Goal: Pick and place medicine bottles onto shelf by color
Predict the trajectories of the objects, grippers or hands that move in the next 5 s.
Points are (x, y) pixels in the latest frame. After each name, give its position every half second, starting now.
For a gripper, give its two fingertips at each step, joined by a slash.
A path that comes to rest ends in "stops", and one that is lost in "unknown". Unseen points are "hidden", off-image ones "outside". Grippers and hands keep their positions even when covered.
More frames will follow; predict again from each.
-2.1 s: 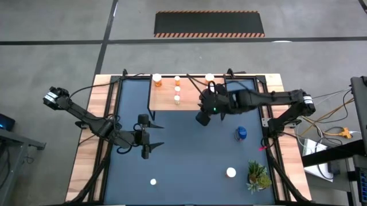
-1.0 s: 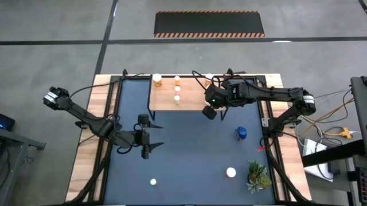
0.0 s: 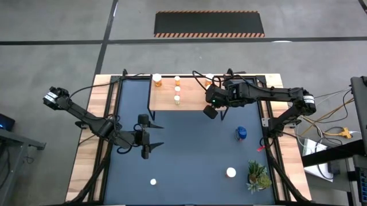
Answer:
robot's left gripper: (163, 128)/(163, 142) (163, 128)/(163, 142) (163, 128)/(164, 142) (164, 128)/(164, 142) (167, 132)/(166, 146) (168, 149)/(167, 163) (150, 174)/(150, 187) (152, 173)/(152, 184) (154, 176)/(154, 187) (153, 177)/(153, 186) (153, 180)/(153, 183)
robot's right gripper: (211, 99)/(211, 99) (210, 96)/(210, 96) (210, 89)/(210, 89) (205, 93)/(205, 93) (205, 133)/(205, 133) (205, 147)/(205, 147) stops

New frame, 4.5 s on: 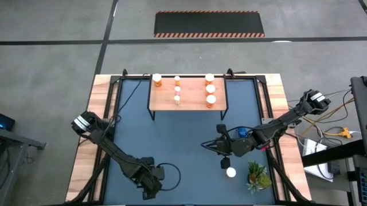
robot's left gripper: (153, 177)/(153, 186) (153, 180)/(153, 183) (158, 172)/(158, 176) (169, 142)/(169, 146) (169, 105)/(168, 109) (164, 91)/(164, 95) (164, 93)/(164, 97) (165, 92)/(164, 98) (163, 90)/(163, 97) (167, 98)/(167, 106) (176, 130)/(175, 138)

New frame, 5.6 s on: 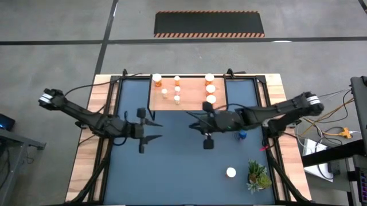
robot's left gripper: (163, 126)/(162, 134) (152, 118)/(153, 127) (149, 117)/(149, 125) stops
robot's right gripper: (189, 126)/(189, 126) (173, 100)/(173, 100) (163, 87)/(163, 87) (174, 74)/(174, 74) (172, 92)/(172, 92) (174, 94)/(174, 94) (175, 97)/(175, 97) (175, 97)/(175, 97) (176, 98)/(176, 98) (176, 98)/(176, 98) (177, 94)/(177, 94)

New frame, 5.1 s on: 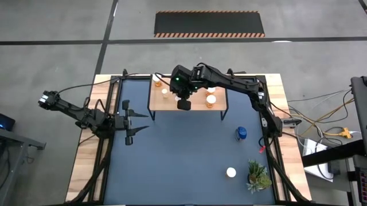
robot's right gripper: (177, 94)/(177, 94) (177, 95)/(177, 95) (177, 96)/(177, 96) (177, 97)/(177, 97) (175, 90)/(175, 90) (177, 83)/(177, 83) (177, 85)/(177, 85) (176, 88)/(176, 88) (176, 88)/(176, 88) (167, 88)/(167, 88) (162, 89)/(162, 89)

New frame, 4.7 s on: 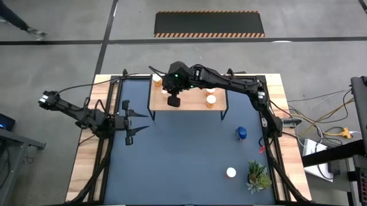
small white-capped bottle: (165, 93) (165, 93) (165, 93) hidden hidden hidden hidden hidden (177, 86) stops
robot's right gripper: (164, 88)/(164, 88) (162, 90)/(162, 90) (164, 89)/(164, 89) (167, 86)/(167, 86) (170, 86)/(170, 86) (174, 85)/(174, 85) (175, 84)/(175, 84) (176, 82)/(176, 82) (184, 81)/(184, 81) (181, 83)/(181, 83) (181, 83)/(181, 83)

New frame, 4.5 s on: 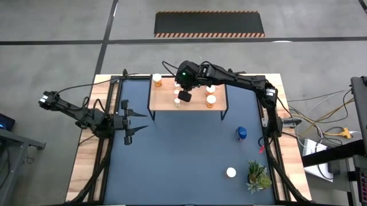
robot's left gripper: (148, 117)/(148, 125) (148, 117)/(148, 125) (148, 117)/(148, 125) (148, 117)/(148, 125) (148, 117)/(148, 125) (148, 117)/(148, 125) (148, 117)/(149, 125) (164, 127)/(165, 135) (173, 132)/(174, 140) (175, 132)/(176, 139) (177, 126)/(178, 132)
robot's right gripper: (181, 83)/(181, 83) (181, 83)/(181, 83) (188, 94)/(188, 94) (184, 103)/(184, 103) (180, 107)/(180, 107) (177, 105)/(177, 105) (178, 115)/(178, 115) (183, 135)/(183, 135) (186, 135)/(186, 135) (187, 135)/(187, 135) (191, 134)/(191, 134)

